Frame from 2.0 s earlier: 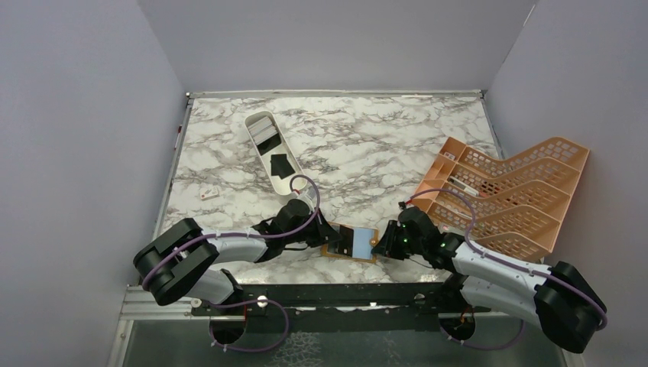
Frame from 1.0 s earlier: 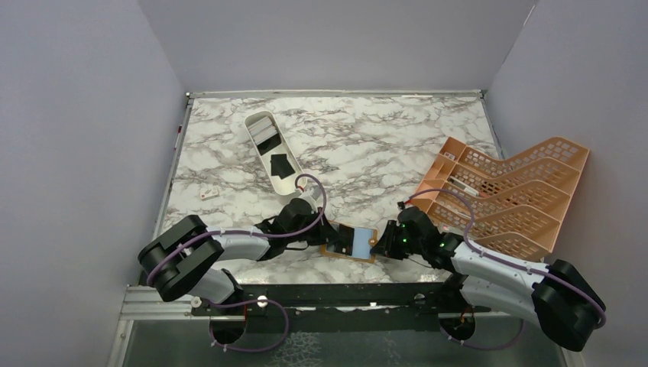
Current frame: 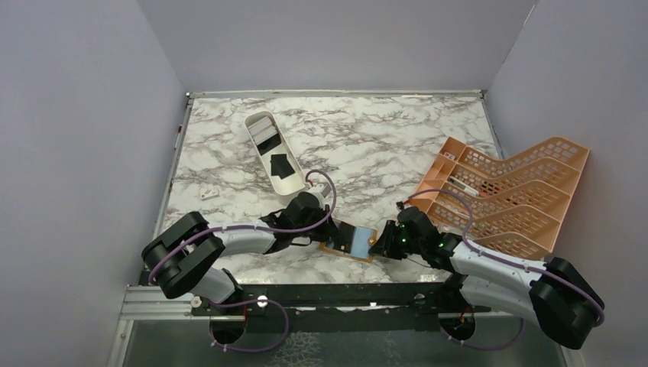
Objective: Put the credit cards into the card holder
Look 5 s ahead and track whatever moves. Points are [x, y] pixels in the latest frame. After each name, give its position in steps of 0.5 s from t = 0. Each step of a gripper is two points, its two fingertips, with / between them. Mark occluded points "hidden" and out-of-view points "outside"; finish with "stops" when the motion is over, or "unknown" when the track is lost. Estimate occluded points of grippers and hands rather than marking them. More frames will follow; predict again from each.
black credit card: [345, 237] [346, 238] [350, 241] [353, 242] [355, 242] stops
robot's left gripper: [340, 233]/[340, 233] [341, 234]/[341, 234] [344, 238]/[345, 238] [346, 241]/[350, 241] [349, 242]/[354, 243] [352, 244]/[354, 244] [351, 244]/[357, 245] [349, 242]/[349, 242] stops
robot's right gripper: [371, 251]/[374, 252] [370, 251]/[373, 252] [369, 251]/[372, 252] [369, 250]/[371, 251] [368, 251]/[371, 251] [372, 248]/[378, 250] [373, 248]/[380, 250] [363, 245]/[371, 247] [361, 247]/[369, 249] stops

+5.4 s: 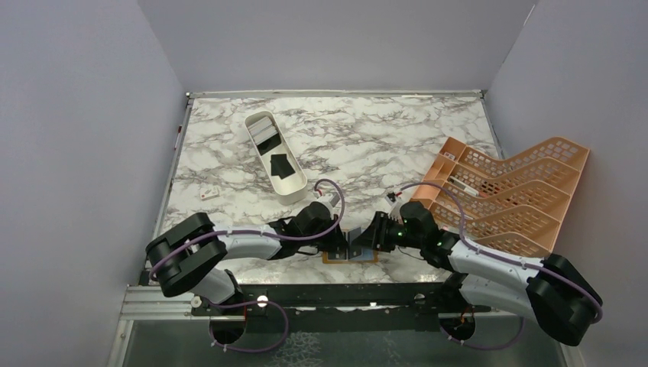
black credit card: [356, 241] [350, 243] [343, 244] [339, 245] stops
robot's left gripper: [348, 245]/[348, 245] [332, 229]/[334, 229] [323, 224]/[325, 224] [311, 200]/[315, 199] [286, 163]/[295, 167] [258, 137]/[268, 145] [262, 129]/[272, 138] [261, 131]/[269, 141] [264, 133]/[268, 139] [267, 133]/[269, 136] [264, 129]/[271, 138]
robot's right gripper: [353, 243]/[359, 244] [348, 241]/[353, 242] [343, 238]/[349, 240] [336, 236]/[342, 238] [347, 230]/[352, 229] [355, 230]/[361, 229] [359, 229]/[366, 228] stops

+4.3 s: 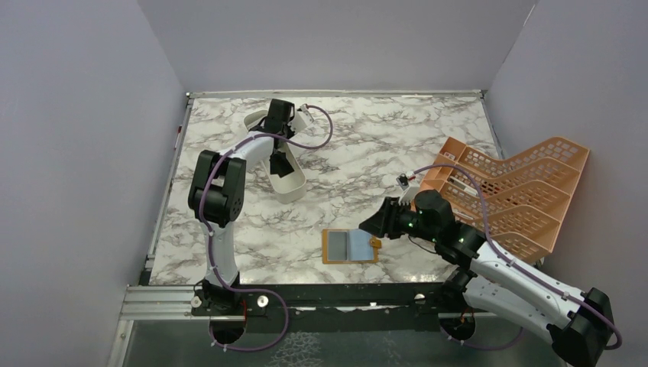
black credit card: hidden hidden hidden hidden hidden hidden hidden [306, 137] [329, 171] [339, 204] [347, 219]
robot's left gripper: [267, 133]/[270, 137] [265, 130]/[270, 137] [261, 128]/[270, 139] [264, 133]/[268, 138] [266, 132]/[268, 134] [269, 134]/[269, 134] [274, 120]/[274, 120] [305, 129]/[305, 129] [323, 173]/[323, 173] [333, 199]/[333, 199] [324, 204]/[329, 204]
robot's right gripper: [360, 225]/[367, 225] [361, 227]/[368, 226] [361, 227]/[368, 226] [361, 227]/[368, 227] [361, 227]/[368, 227] [361, 227]/[368, 227] [359, 228]/[366, 228] [352, 222]/[357, 222] [351, 208]/[353, 208] [346, 201]/[346, 201] [356, 213]/[356, 213]

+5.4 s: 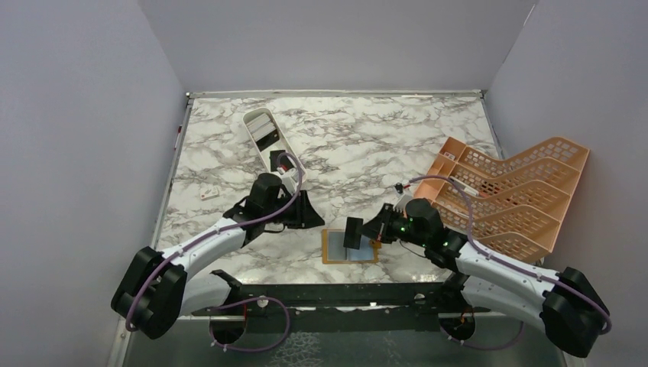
black credit card: [353, 232] [356, 236] [356, 236] [355, 237] [354, 241] [354, 241] [356, 234] [353, 240] [352, 246] stops
robot's left gripper: [319, 221]/[324, 222] [324, 235]/[325, 235] [326, 240]/[326, 240] stops
robot's right gripper: [358, 230]/[358, 230] [362, 233]/[362, 233] [361, 233]/[361, 233] [361, 234]/[361, 234] [360, 238]/[360, 238] [359, 239]/[359, 239] [362, 230]/[362, 230] [357, 238]/[357, 238] [356, 243]/[356, 243] stops

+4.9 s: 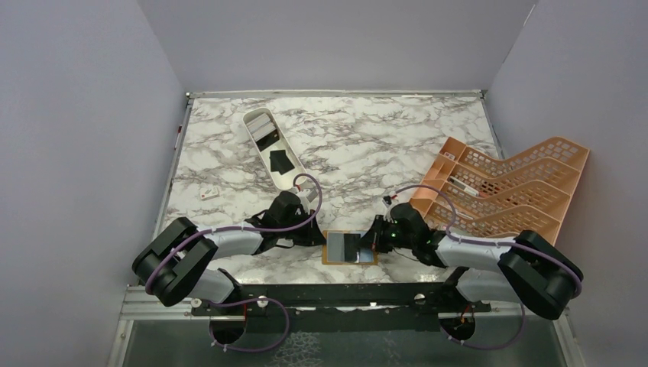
black credit card: [350, 247] [347, 247] [346, 247] [344, 247] [337, 249] stops
robot's left gripper: [326, 241]/[326, 241] [325, 241]/[325, 241] [325, 241]/[325, 241] [324, 242]/[324, 242] [323, 242]/[323, 242] [319, 241]/[320, 241] [309, 207]/[318, 209] [279, 153]/[292, 161] [261, 130]/[273, 139] [259, 129]/[270, 140] [262, 132]/[266, 137]
robot's right gripper: [357, 245]/[357, 245] [352, 244]/[352, 244] [350, 243]/[354, 244] [352, 245]/[357, 246] [340, 247]/[343, 248] [339, 248]/[344, 248] [347, 239]/[356, 239] [355, 234]/[363, 233] [359, 237]/[367, 236] stops

